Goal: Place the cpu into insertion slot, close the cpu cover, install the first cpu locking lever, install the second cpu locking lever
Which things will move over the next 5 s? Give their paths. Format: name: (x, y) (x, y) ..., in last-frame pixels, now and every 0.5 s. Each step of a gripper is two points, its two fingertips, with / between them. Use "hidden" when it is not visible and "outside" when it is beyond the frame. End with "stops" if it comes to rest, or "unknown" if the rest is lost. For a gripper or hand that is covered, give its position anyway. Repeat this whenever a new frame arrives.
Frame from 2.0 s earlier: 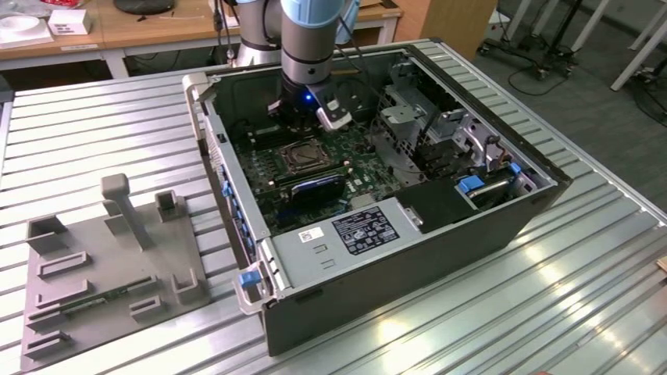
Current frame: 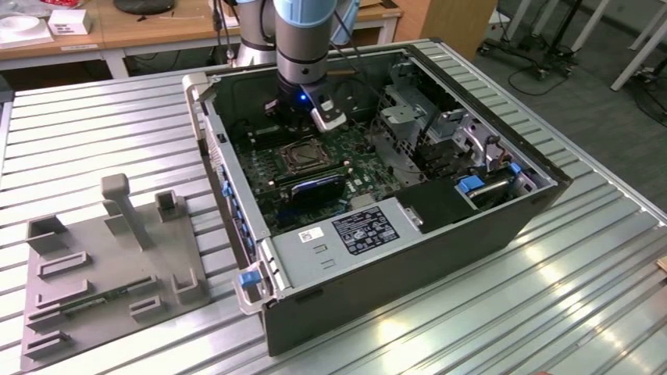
gripper: (299, 138)/(299, 138) (299, 138)/(298, 138) (298, 138)/(298, 138) (298, 138)/(298, 138) (298, 137)/(298, 137) (297, 136)/(297, 136) (297, 133)/(296, 133) (296, 131)/(296, 131) stops

